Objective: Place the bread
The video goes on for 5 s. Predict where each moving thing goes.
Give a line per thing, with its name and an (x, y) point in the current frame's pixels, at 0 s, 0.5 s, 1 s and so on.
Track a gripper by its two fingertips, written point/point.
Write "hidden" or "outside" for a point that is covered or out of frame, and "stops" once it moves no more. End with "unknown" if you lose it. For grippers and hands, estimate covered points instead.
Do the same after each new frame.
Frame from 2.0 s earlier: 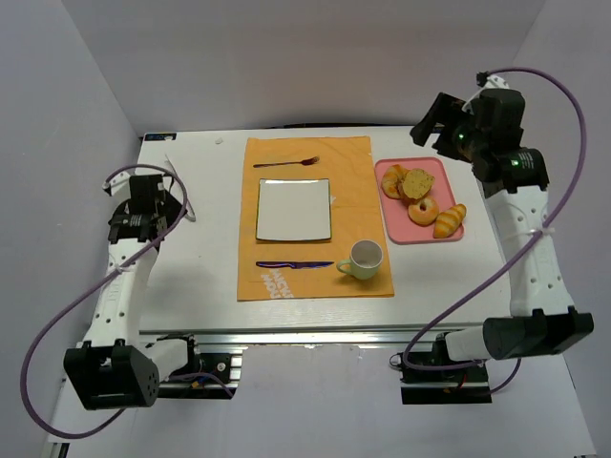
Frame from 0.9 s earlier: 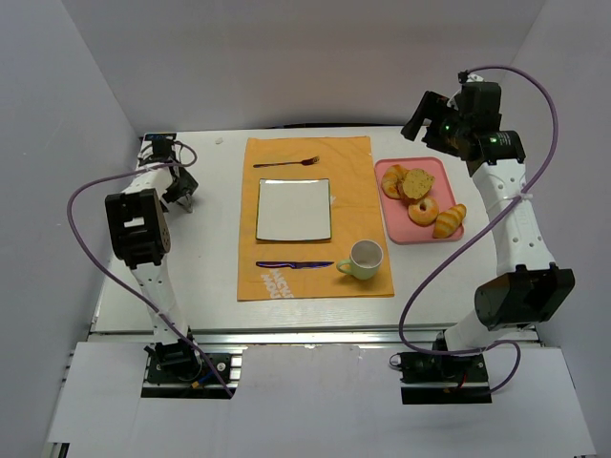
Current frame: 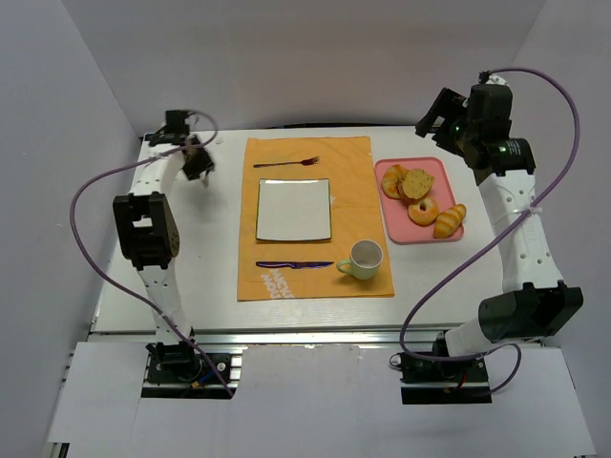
metal tongs: (198, 160) (334, 148) (376, 190) (380, 186) (380, 195) (365, 194) (290, 189) (269, 211) (267, 200) (352, 151) (378, 201)
bread slice: (416, 185) (416, 185) (416, 185) (416, 185) (417, 185) (399, 183) (317, 167) (292, 198) (286, 209) stops
robot's left gripper: (203, 177)/(213, 171) (327, 155)/(339, 154) (365, 197)/(379, 196) (370, 193)/(384, 191) (372, 202)/(384, 201) (377, 199)/(382, 199) (290, 181)/(296, 179) (267, 229)/(272, 227) (250, 218)/(267, 214) (345, 163)/(359, 163) (370, 205)/(384, 205)
robot's right gripper: (419, 125)/(449, 140) (487, 117)/(519, 142) (526, 110)/(557, 139) (521, 116)/(552, 145) (517, 123)/(548, 151) (517, 121)/(548, 149) (491, 116)/(521, 140) (483, 117)/(512, 141) (478, 120)/(507, 143) (496, 114)/(523, 140) (532, 115)/(556, 146)

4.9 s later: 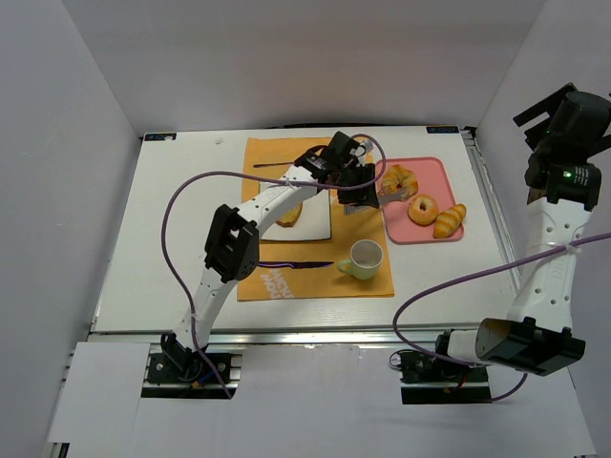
metal tongs: (376, 199) (387, 208) (390, 212) (364, 186) (297, 200) (301, 180) (315, 154) (399, 210) (421, 213) (424, 226) (421, 228)
bagel: (423, 210) (423, 210) (425, 209) (396, 177) (322, 190) (312, 194) stops
robot's left gripper: (365, 207)/(378, 206) (378, 214)/(392, 214) (385, 220)/(391, 220) (369, 197)/(374, 197) (285, 199)/(291, 197) (280, 217)/(292, 213) (294, 170)/(311, 167) (385, 218)/(400, 222) (406, 218)/(423, 222) (409, 230)/(426, 235) (412, 238)/(415, 239)
robot's right gripper: (532, 113)/(557, 144) (531, 122)/(556, 153) (530, 125)/(554, 156) (530, 108)/(554, 138) (516, 105)/(538, 135) (510, 111)/(531, 141) (515, 113)/(535, 143) (558, 99)/(581, 135) (547, 119)/(571, 153) (545, 123)/(569, 157) (543, 123)/(567, 156)

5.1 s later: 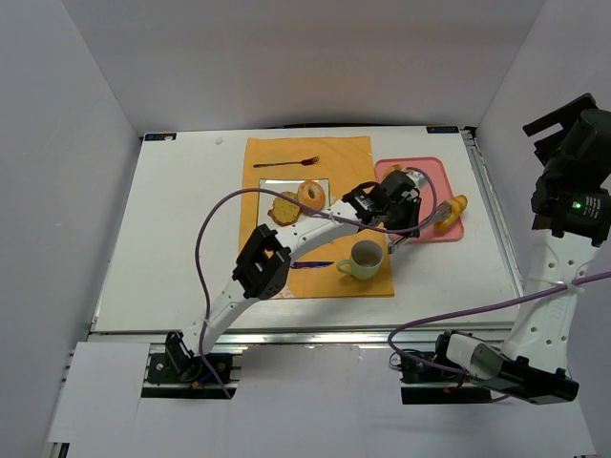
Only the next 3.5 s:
metal tongs: (420, 227) (333, 153) (270, 222) (271, 220) (267, 205) (242, 176) (195, 152) (190, 178)
striped croissant roll: (451, 213) (353, 123) (280, 192) (282, 202) stops
robot's left gripper: (414, 233)/(417, 234) (332, 165)/(336, 164) (267, 229)/(271, 229) (264, 231)/(280, 230) (259, 219)/(278, 217) (226, 187)/(245, 182) (198, 174)/(210, 168) (176, 193)/(199, 182)
robot's right gripper: (545, 119)/(569, 152) (550, 72)/(573, 106) (507, 99)/(528, 129) (499, 99)/(521, 128) (497, 102)/(518, 131) (495, 102)/(517, 130) (479, 105)/(500, 132) (462, 128)/(485, 151)

